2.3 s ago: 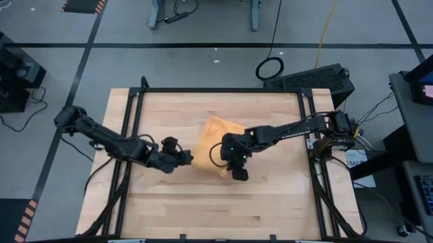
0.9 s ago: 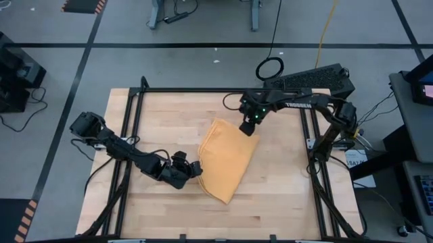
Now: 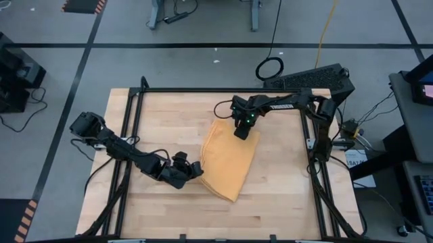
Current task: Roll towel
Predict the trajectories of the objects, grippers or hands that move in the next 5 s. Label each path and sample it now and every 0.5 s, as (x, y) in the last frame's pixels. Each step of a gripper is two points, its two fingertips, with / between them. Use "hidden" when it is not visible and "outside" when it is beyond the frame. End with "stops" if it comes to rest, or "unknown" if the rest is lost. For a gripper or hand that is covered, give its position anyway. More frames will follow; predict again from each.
orange towel: (229, 157) (222, 146) (221, 148) (217, 148) (216, 148) (216, 148) (216, 148) (214, 154) (208, 160) stops
robot's left gripper: (203, 172)/(203, 172) (204, 166)/(205, 166) (201, 160)/(201, 160) (195, 178)/(200, 177) (196, 195)/(201, 196) (198, 159)/(202, 165) (187, 166)/(189, 174) (184, 178)/(186, 186) (186, 175)/(187, 182) (188, 144)/(191, 151) (191, 127)/(196, 131)
robot's right gripper: (242, 130)/(243, 129) (231, 113)/(231, 113) (235, 118)/(237, 114) (232, 130)/(234, 127) (235, 132)/(237, 129) (230, 145)/(233, 143) (225, 167)/(229, 164) (227, 174)/(230, 171) (228, 179)/(230, 175) (222, 142)/(225, 141) (220, 126)/(220, 126)

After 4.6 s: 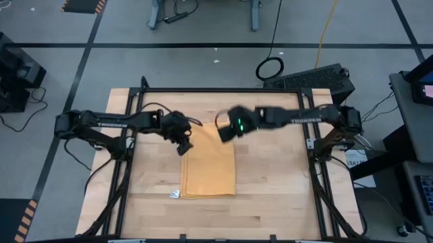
robot's left gripper: (189, 140)/(192, 147) (192, 127)/(196, 130) (187, 132)/(190, 135) (191, 124)/(193, 128) (188, 133)/(190, 136) (194, 124)/(197, 127) (192, 129)/(194, 133) (199, 127)/(201, 130) (205, 129)/(207, 133) (204, 131)/(205, 135) (195, 131)/(196, 135)
robot's right gripper: (222, 135)/(225, 134) (220, 127)/(220, 127) (223, 129)/(223, 129) (224, 129)/(224, 129) (224, 130)/(224, 130) (213, 132)/(213, 132) (214, 141)/(214, 141) (212, 135)/(212, 135) (224, 131)/(224, 131) (230, 135)/(230, 135) (251, 138)/(251, 138)

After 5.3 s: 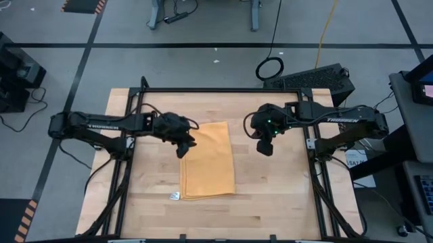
robot's left gripper: (195, 140)/(196, 144) (194, 136)/(195, 141) (194, 146)/(195, 152) (190, 162)/(191, 168) (186, 179)/(187, 186) (182, 191)/(182, 203) (188, 189)/(188, 203) (188, 190)/(184, 205) (189, 190)/(182, 202) (190, 189)/(184, 199) (189, 191)/(185, 197)
robot's right gripper: (252, 137)/(252, 137) (242, 127)/(242, 127) (229, 141)/(229, 141) (228, 165)/(228, 165) (236, 187)/(236, 187) (239, 189)/(239, 189) (237, 195)/(236, 188) stops

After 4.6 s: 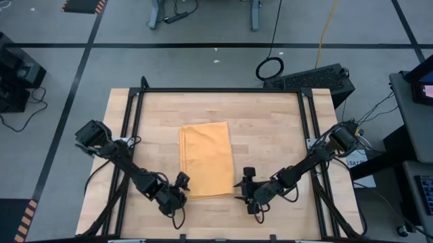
orange towel: (207, 161) (207, 160) (207, 159) (207, 159) (207, 159) (208, 160) (212, 162) (213, 169) (213, 172) (213, 172) (214, 175)
robot's left gripper: (190, 189)/(184, 199) (189, 192)/(186, 196) (189, 191)/(188, 192) (189, 191)/(189, 192) (189, 192)/(189, 193) (189, 192)/(189, 192) (190, 191)/(190, 192) (191, 200)/(191, 201) (193, 198)/(193, 200) (193, 199)/(193, 200) (190, 201)/(190, 202)
robot's right gripper: (234, 197)/(234, 187) (234, 197)/(233, 187) (239, 197)/(236, 188) (236, 193)/(231, 185) (234, 191)/(229, 184) (232, 191)/(228, 186) (230, 195)/(229, 194) (231, 203)/(231, 203) (237, 210)/(234, 205) (233, 212)/(230, 204) (233, 210)/(232, 210)

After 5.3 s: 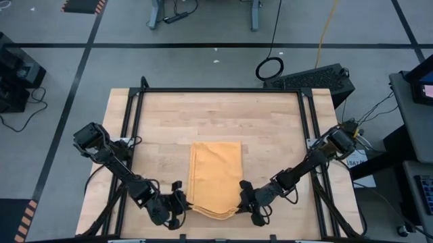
orange towel: (215, 179) (221, 173) (222, 175) (224, 177) (226, 176) (228, 174) (228, 174) (229, 174) stops
robot's left gripper: (194, 207)/(194, 208) (197, 197)/(197, 197) (200, 202)/(200, 203) (200, 206)/(200, 206) (202, 199)/(202, 199) (205, 195)/(205, 195) (205, 195)/(205, 195) (205, 197)/(205, 197) (206, 197)/(206, 198) (209, 186)/(210, 189) (202, 178)/(203, 184)
robot's right gripper: (236, 213)/(236, 212) (239, 206)/(239, 206) (244, 208)/(244, 208) (246, 212)/(246, 212) (245, 206)/(245, 205) (246, 205)/(247, 202) (255, 197)/(255, 191) (247, 203)/(247, 197) stops

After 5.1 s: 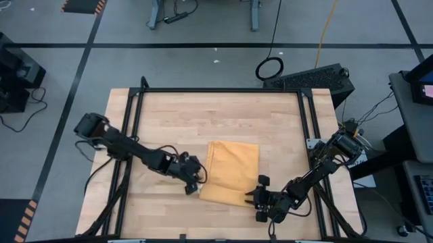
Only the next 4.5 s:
robot's left gripper: (200, 173)/(201, 180) (204, 190)/(204, 198) (208, 189)/(206, 204) (210, 187)/(208, 201) (209, 186)/(208, 199) (209, 189)/(209, 193) (209, 190)/(208, 192) (208, 190)/(208, 193) (208, 190)/(208, 193) (208, 195)/(207, 197)
robot's right gripper: (246, 201)/(246, 195) (246, 201)/(247, 195) (246, 201)/(247, 195) (246, 201)/(247, 195) (246, 201)/(247, 195) (251, 204)/(251, 195) (252, 212)/(252, 196) (248, 207)/(250, 193) (249, 203)/(252, 189) (251, 199)/(252, 195)

